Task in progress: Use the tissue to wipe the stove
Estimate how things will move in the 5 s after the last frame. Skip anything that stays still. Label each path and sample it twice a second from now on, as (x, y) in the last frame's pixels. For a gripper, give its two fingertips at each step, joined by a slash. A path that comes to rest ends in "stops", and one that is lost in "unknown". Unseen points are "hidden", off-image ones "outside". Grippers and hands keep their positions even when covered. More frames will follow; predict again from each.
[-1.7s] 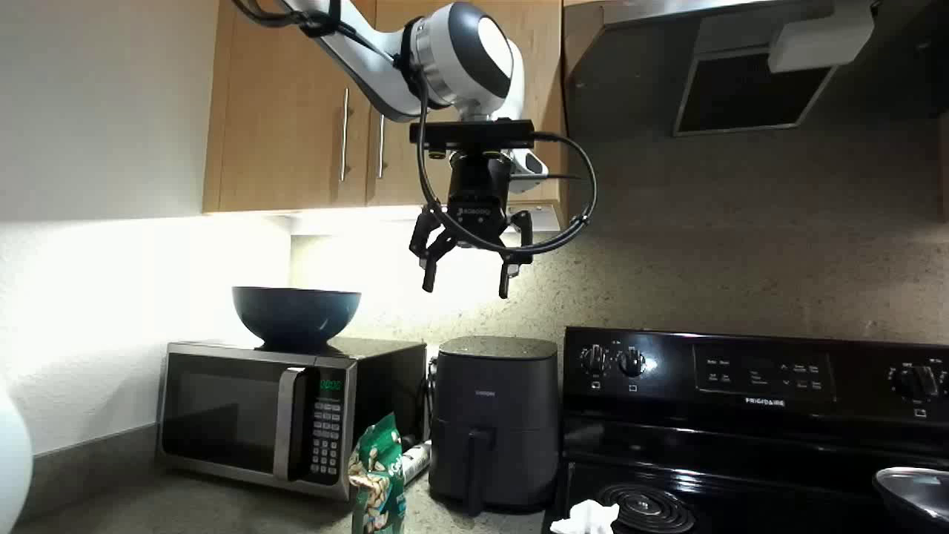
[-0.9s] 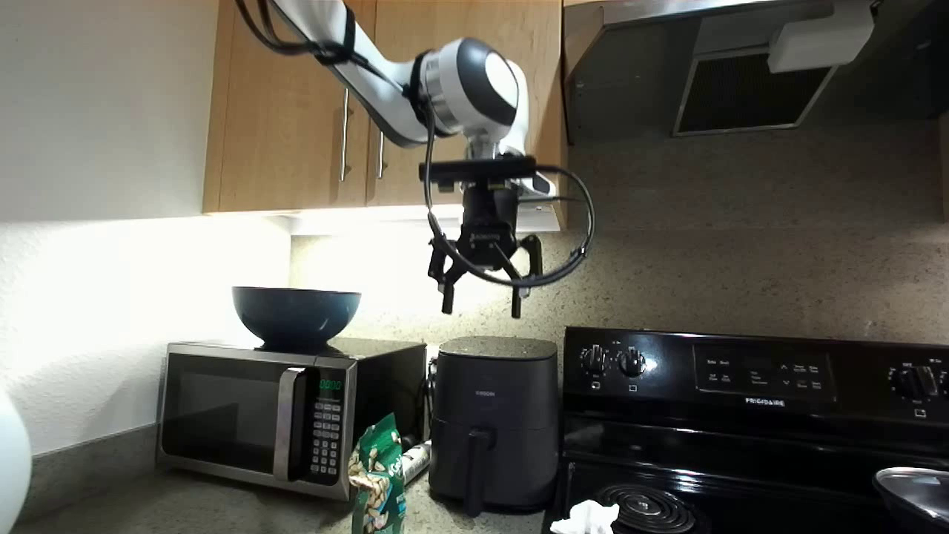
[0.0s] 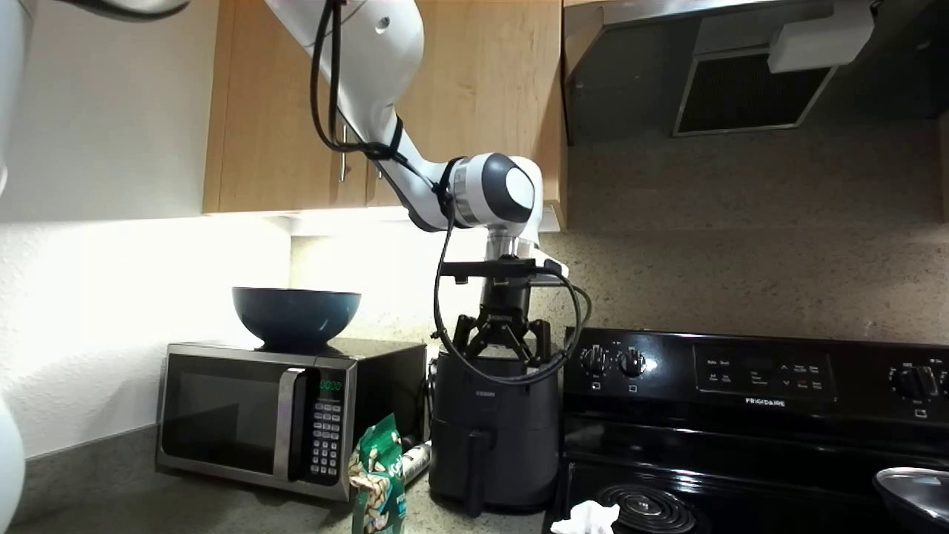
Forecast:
gripper: (523, 394)/(471, 386) (573, 491)/(516, 472) (598, 522)/(538, 499) (613, 528)/(556, 508) (607, 505)/(566, 492) (595, 526)/(561, 514) outside/(587, 531) (609, 528)/(584, 518) (619, 522)/(576, 506) (618, 499)/(577, 485) (594, 482)/(553, 469)

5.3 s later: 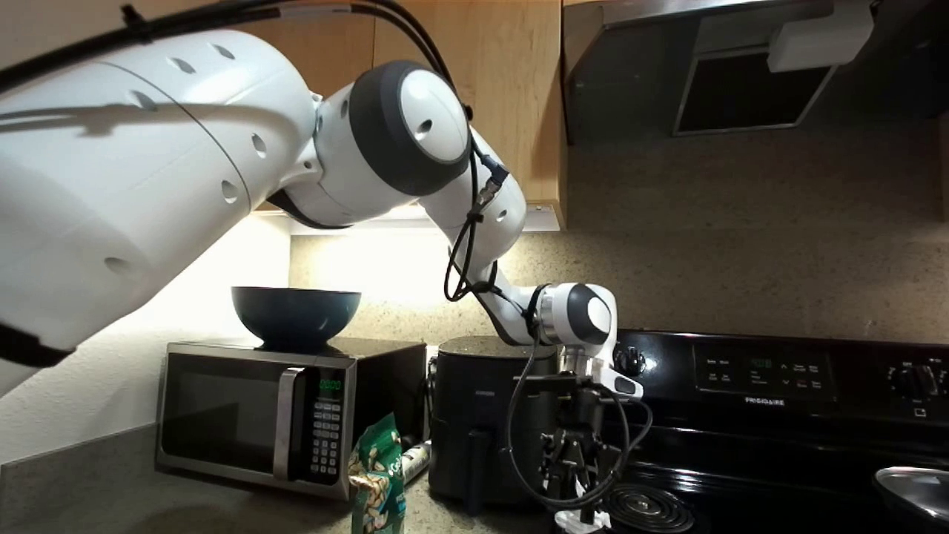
white tissue: (581, 522) (592, 518) (601, 504) (603, 478) (594, 473) (586, 468) (586, 485) (586, 497) (587, 509) (582, 512) (583, 516)
gripper: (587, 521)/(553, 510) (593, 531)/(581, 528) (604, 509)/(601, 508) (607, 485)/(605, 484) (591, 470)/(588, 469) (587, 466)/(585, 465) (588, 493)/(585, 492) (597, 506)/(593, 505) (604, 533)/(600, 533) (583, 510)/(579, 509) outside

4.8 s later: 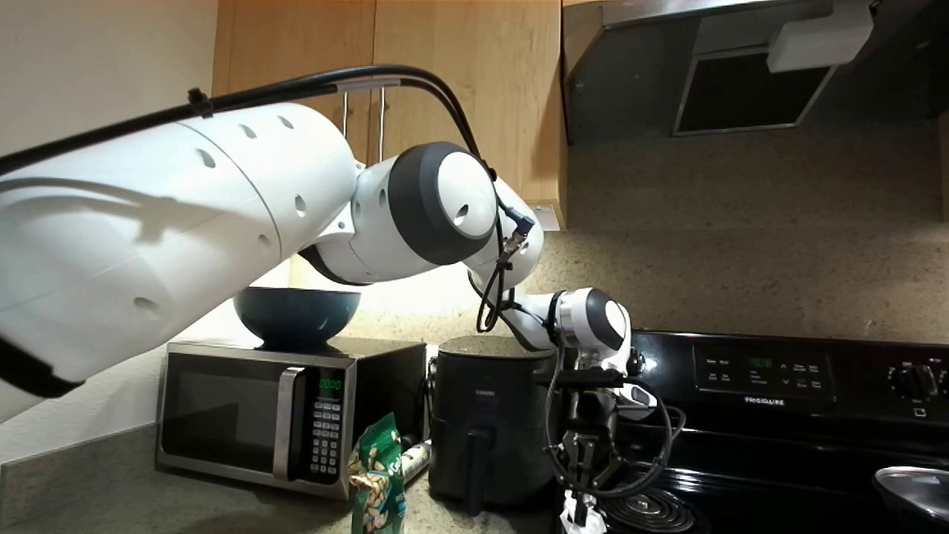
white tissue: (581, 515) (585, 519) (594, 515) (623, 511) (666, 506) (684, 511) (684, 523) (681, 530) (688, 531) hidden hidden
gripper: (581, 524)/(577, 523) outside (602, 526)/(599, 525) (607, 519)/(604, 519) (662, 485)/(660, 485) (675, 507)/(673, 507) (680, 516)/(678, 516) outside outside outside outside

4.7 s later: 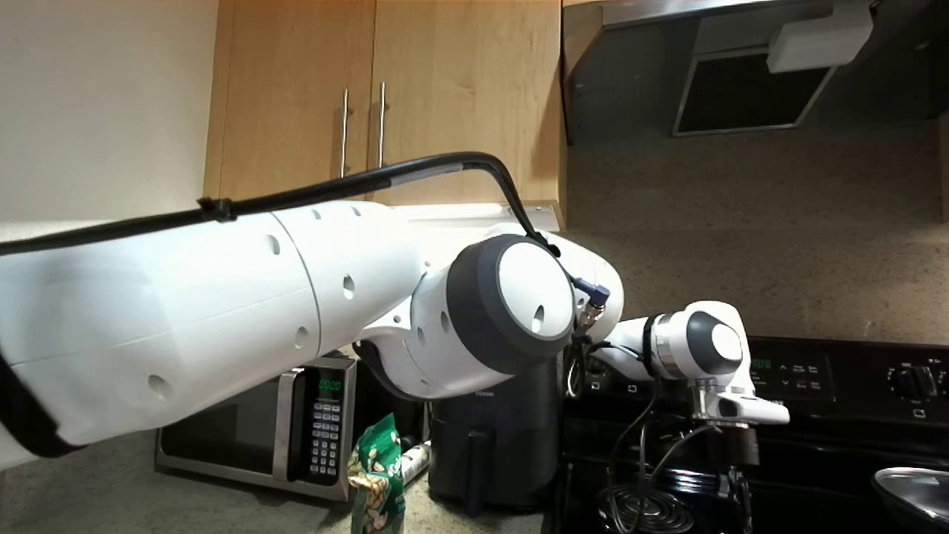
white tissue: hidden hidden (669, 528) (623, 525) (605, 528) (583, 527) (591, 529) (607, 531) (611, 530) (618, 530) (627, 530)
gripper: outside outside outside (611, 533)/(610, 532) outside outside outside outside outside (610, 533)/(608, 531) outside

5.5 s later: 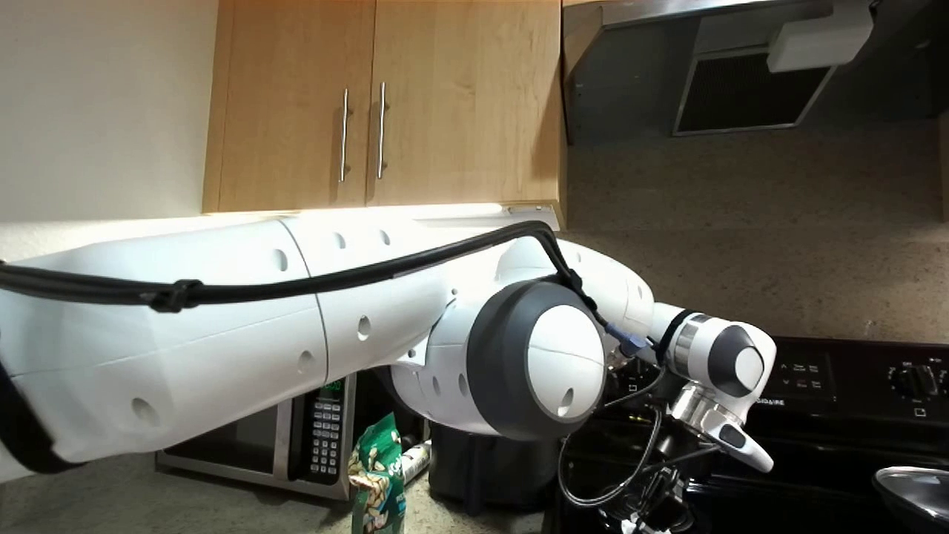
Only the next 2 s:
white tissue: (635, 530) (696, 530) (717, 530) stops
gripper: outside outside outside outside (720, 524)/(732, 512)

